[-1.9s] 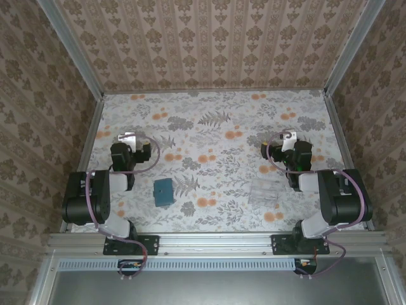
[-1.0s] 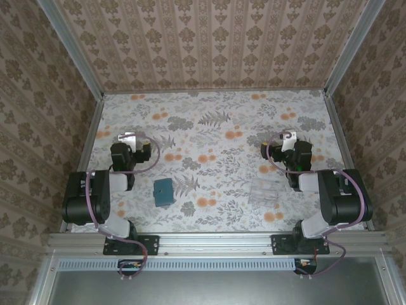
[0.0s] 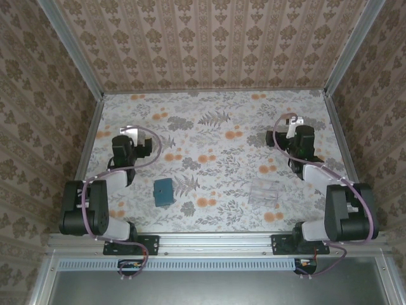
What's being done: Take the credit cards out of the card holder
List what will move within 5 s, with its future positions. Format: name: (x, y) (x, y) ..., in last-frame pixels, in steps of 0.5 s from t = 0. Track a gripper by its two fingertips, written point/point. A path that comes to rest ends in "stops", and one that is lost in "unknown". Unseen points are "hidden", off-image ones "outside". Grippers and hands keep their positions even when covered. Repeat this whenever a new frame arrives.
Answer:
clear plastic card stand: (264, 193) (264, 193) (264, 193) (264, 193) (264, 193) (264, 193) (264, 193) (262, 190) (250, 176) (237, 159) (232, 148)
robot's left gripper: (124, 138)/(146, 139) (123, 135)/(147, 134) (121, 142)/(145, 140) (111, 144)/(137, 144) (111, 146)/(136, 145) stops
robot's right gripper: (271, 131)/(292, 132) (272, 145)/(286, 149) (264, 167)/(273, 170) (257, 177)/(263, 179) (252, 181)/(256, 182) (251, 184)/(255, 185) (252, 184)/(253, 185) (251, 182)/(252, 182) (239, 168)/(239, 168) (225, 153)/(225, 153) (219, 141)/(219, 141)

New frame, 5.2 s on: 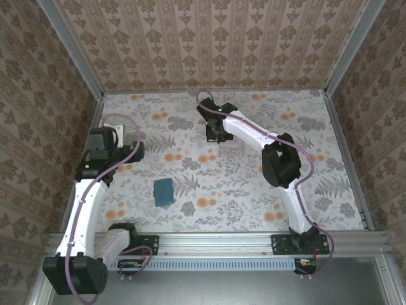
teal card holder: (164, 192) (164, 192) (164, 192) (164, 192) (164, 192) (164, 192) (164, 192) (168, 192) (190, 189) (210, 190) (215, 191)
robot's left gripper: (113, 147)/(138, 146) (113, 147)/(138, 146) (113, 147)/(138, 146) (119, 150)/(144, 148) (135, 171)/(158, 166) (149, 186)/(172, 183) (154, 193)/(174, 189) (158, 192)/(175, 189) (181, 187)/(198, 187) (205, 187)/(222, 188) (205, 188)/(225, 189)
robot's right gripper: (220, 139)/(220, 139) (219, 139)/(220, 139) (219, 138)/(222, 138) (221, 135)/(225, 135) (228, 145)/(232, 145) (230, 150)/(233, 150) (231, 152)/(235, 152) (231, 151)/(235, 152) (237, 151)/(240, 152) (250, 154)/(253, 154) (251, 157)/(254, 158)

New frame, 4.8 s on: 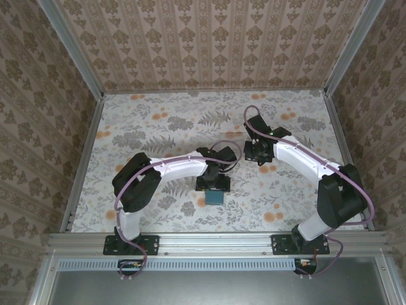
teal card holder: (215, 191) (215, 191) (215, 191) (215, 191) (215, 191) (217, 191) (218, 191) (220, 191) (222, 192) stops
robot's left gripper: (205, 189)/(223, 190) (204, 188)/(222, 189) (208, 189)/(218, 190) (210, 191)/(215, 191) (212, 190)/(213, 190) (214, 188)/(214, 188) (212, 186)/(212, 186) (205, 186)/(205, 186) (201, 191)/(201, 191) stops
robot's right gripper: (250, 156)/(254, 157) (251, 156)/(254, 156) (251, 156)/(254, 156) (250, 158)/(253, 158) (236, 177)/(242, 179) (221, 188)/(228, 190) (223, 191)/(230, 192) (227, 191)/(236, 192) (219, 186)/(239, 186) (213, 192)/(235, 189) (215, 192)/(234, 191)

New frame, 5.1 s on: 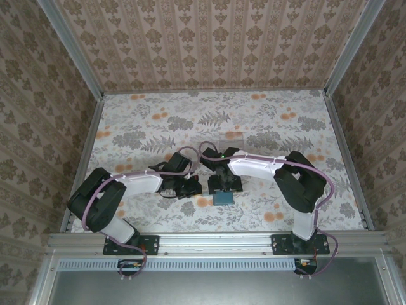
robot's left gripper: (201, 193)/(201, 193) (201, 193)/(201, 193) (199, 195)/(199, 195) (197, 193)/(197, 193) (197, 188)/(199, 188) (197, 183)/(203, 182) (210, 184)/(214, 183) (209, 190)/(214, 189) stops
robot's right gripper: (216, 192)/(233, 191) (217, 190)/(234, 189) (221, 189)/(236, 188) (235, 187)/(244, 187) (240, 190)/(248, 190) (242, 193)/(251, 194) (242, 191)/(248, 192) (242, 191)/(248, 191) (235, 184)/(241, 184) (230, 185)/(235, 186) (238, 193)/(242, 194)

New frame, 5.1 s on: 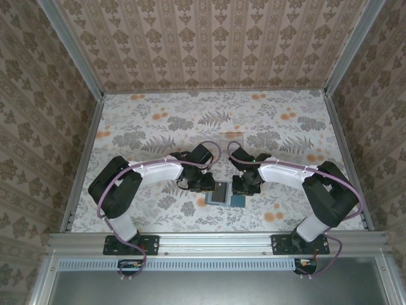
robot's right gripper: (237, 193)/(242, 193) (233, 189)/(238, 190) (222, 187)/(226, 188) (222, 189)/(226, 191) (226, 190)/(230, 191) (228, 186)/(232, 187) (229, 189)/(234, 191) (226, 190)/(230, 191) (223, 189)/(225, 190) stops

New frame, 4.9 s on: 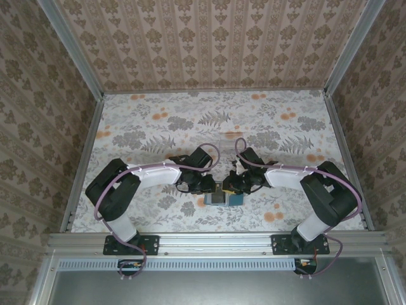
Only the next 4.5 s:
black credit card: (219, 193) (220, 192) (220, 192) (225, 192) (232, 192) (232, 192) (232, 191) (233, 186) (238, 173) (242, 163)
robot's left gripper: (210, 192)/(213, 192) (210, 192)/(214, 192) (211, 192)/(214, 192) (211, 192)/(214, 192) (211, 192)/(214, 192) (211, 192)/(214, 192) (211, 192)/(214, 192) (211, 192)/(214, 191) (207, 190)/(211, 190) (195, 184)/(200, 183)
robot's right gripper: (222, 190)/(224, 190) (223, 190)/(225, 191) (225, 190)/(225, 190) (234, 189)/(234, 189) (239, 189)/(239, 189) (238, 188)/(238, 188) (233, 187)/(235, 188) (234, 187)/(234, 188) (239, 181)/(239, 181) (242, 156)/(242, 156)

